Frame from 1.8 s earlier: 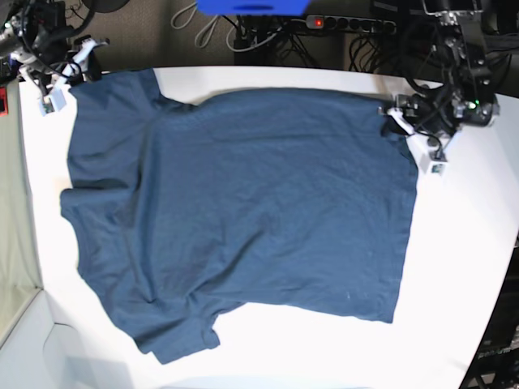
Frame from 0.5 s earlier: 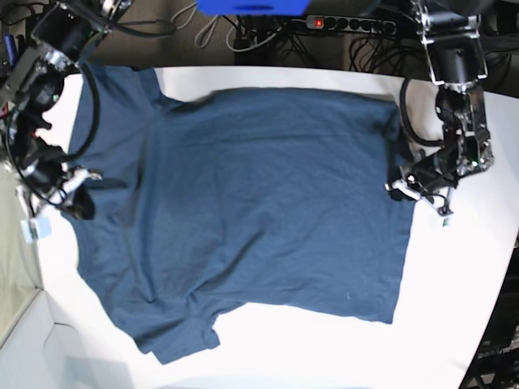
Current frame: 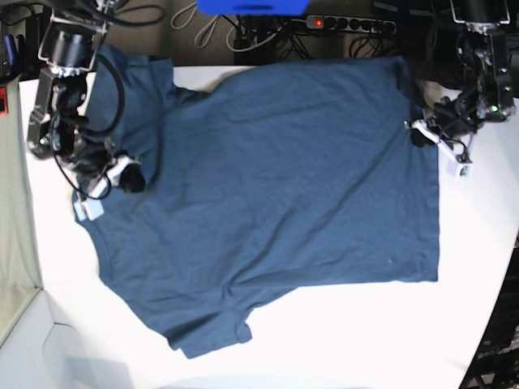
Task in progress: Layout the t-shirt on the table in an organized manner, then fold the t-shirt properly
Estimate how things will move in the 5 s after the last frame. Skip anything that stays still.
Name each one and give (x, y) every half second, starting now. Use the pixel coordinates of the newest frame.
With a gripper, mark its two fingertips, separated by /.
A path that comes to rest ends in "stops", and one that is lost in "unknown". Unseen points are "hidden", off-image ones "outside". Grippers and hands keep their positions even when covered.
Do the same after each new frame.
blue t-shirt: (251, 187) (251, 187) (259, 186) (273, 183) (271, 181) (257, 175) (251, 171) (254, 170) (268, 173) (269, 181) (272, 180)
robot's left gripper: (415, 143)/(415, 143) (420, 188)/(420, 188) (417, 174)/(417, 174) (435, 155)/(435, 155) (428, 145)/(428, 145) (350, 113)/(350, 113) (359, 92)/(359, 92) (403, 118)/(403, 118) (428, 175)/(428, 175) (434, 226)/(434, 226) (459, 227)/(459, 227)
robot's right gripper: (141, 192)/(140, 193) (150, 119)/(149, 119) (142, 193)/(141, 193) (166, 277)/(164, 276) (152, 221)/(150, 221) (139, 198)/(138, 198) (146, 199)/(145, 199) (147, 198)/(146, 198) (148, 198)/(147, 198) (149, 191)/(148, 191) (132, 208)/(130, 209)

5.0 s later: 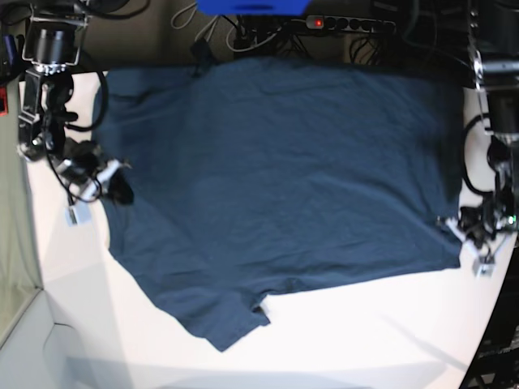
blue t-shirt: (272, 180) (272, 182) (280, 191) (271, 202) (266, 203) (269, 202) (269, 201) (269, 199) stops
robot's left gripper: (459, 227)/(459, 227) (426, 143)/(425, 143) (447, 179)/(447, 179) (428, 204)/(428, 204) (429, 209)/(429, 209) (449, 145)/(449, 145) (442, 128)/(442, 128) (474, 146)/(467, 146) (472, 101)/(450, 105) (462, 80)/(441, 84) (458, 84)/(445, 87)
robot's right gripper: (132, 208)/(130, 209) (180, 209)/(178, 210) (175, 218)/(173, 219) (147, 240)/(145, 240) (121, 251)/(119, 251) (143, 186)/(142, 187) (140, 179)/(138, 179) (135, 152)/(128, 155) (140, 111)/(120, 118) stops

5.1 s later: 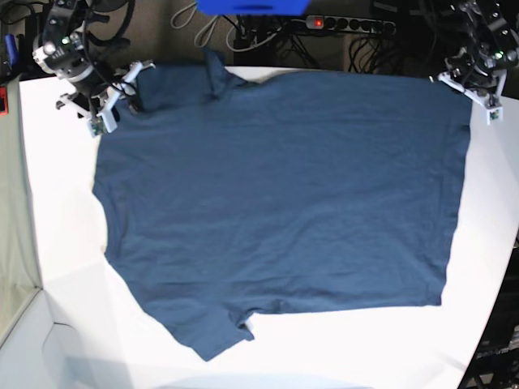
blue t-shirt: (272, 197) (278, 195) (277, 195) (277, 195) (277, 195) (277, 195) (275, 197) (270, 203) (268, 207) stops
robot's left gripper: (456, 87)/(450, 89) (460, 105)/(460, 105) (464, 128)/(464, 128) (463, 125)/(463, 125) (462, 125)/(462, 125) (462, 125)/(462, 125) (464, 140)/(464, 140) (470, 166)/(470, 166) (470, 162)/(470, 162) (474, 151)/(452, 157) (467, 148)/(441, 157)
robot's right gripper: (140, 112)/(120, 120) (140, 113)/(120, 120) (140, 107)/(120, 114) (142, 96)/(122, 103) (142, 86)/(122, 94) (153, 91)/(135, 96) (145, 103)/(143, 104) (122, 147)/(120, 148) (121, 165)/(119, 165) stops

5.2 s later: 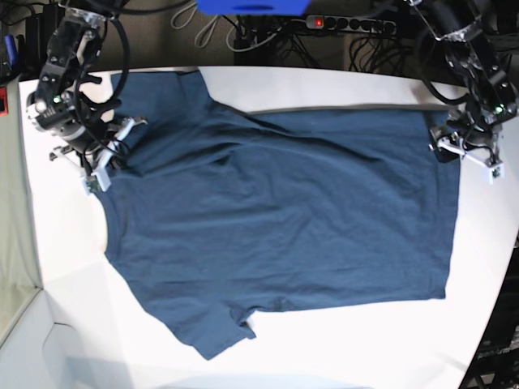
robot's left gripper: (464, 148)/(439, 158) (457, 149)/(445, 154) (452, 152)/(441, 155) (446, 153)/(444, 153) (453, 155)/(452, 155) (449, 149)/(448, 149) (448, 140)/(447, 140) (448, 134)/(442, 136) (446, 135)/(445, 136) (469, 148)/(468, 148) (466, 142)/(465, 143)
robot's right gripper: (122, 165)/(120, 166) (122, 165)/(121, 166) (122, 163)/(121, 164) (122, 163)/(121, 163) (122, 164)/(121, 164) (122, 163)/(120, 163) (122, 162)/(121, 163) (122, 162)/(121, 163) (122, 162)/(121, 163) (113, 163)/(111, 164) (117, 154)/(116, 154)

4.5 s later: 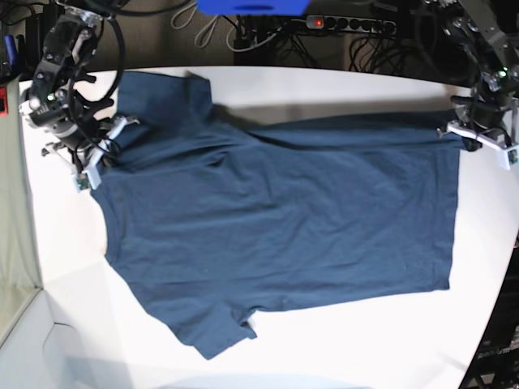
blue t-shirt: (267, 209) (265, 207) (264, 206) (264, 205) (264, 205) (264, 205) (264, 203) (264, 199) (264, 196) (265, 196) (265, 206)
robot's left gripper: (469, 148)/(468, 148) (466, 142)/(465, 143) (468, 143)/(467, 143) (464, 144)/(463, 145) (463, 145)/(462, 145) (464, 144)/(463, 145) (463, 135)/(462, 136) (460, 103)/(459, 103) (476, 106)/(475, 106) (490, 120)/(489, 120) (485, 131)/(484, 132)
robot's right gripper: (113, 163)/(111, 164) (117, 154)/(116, 154) (119, 150)/(108, 153) (114, 131)/(85, 138) (131, 103)/(102, 110) (135, 107)/(119, 110) (112, 130)/(111, 131) (105, 128)/(104, 128) (115, 111)/(114, 111) (115, 103)/(114, 103) (111, 135)/(110, 135)

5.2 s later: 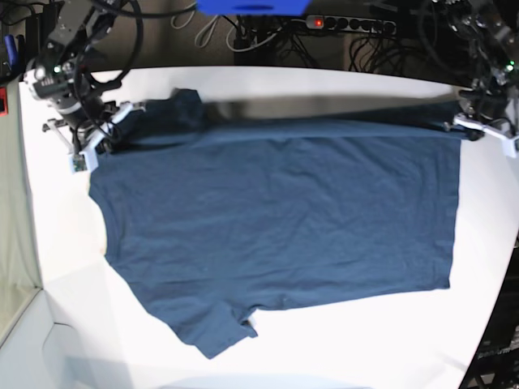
blue t-shirt: (264, 212) (268, 222) stops
robot's left gripper: (469, 137)/(468, 137) (469, 150)/(468, 151) (480, 178)/(479, 178) (468, 179)/(468, 180) (463, 170)/(462, 171) (469, 156)/(455, 160) (478, 134)/(463, 139) (470, 119)/(456, 124) (465, 126)/(451, 131) (442, 140)/(441, 140) (443, 140)/(442, 140)
robot's right gripper: (114, 150)/(113, 150) (110, 182)/(109, 182) (132, 192)/(131, 192) (135, 196)/(134, 196) (134, 200)/(133, 200) (135, 199)/(131, 200) (142, 185)/(123, 189) (143, 173)/(124, 177) (141, 170)/(122, 174) (128, 166)/(110, 170) (107, 165)/(89, 168)

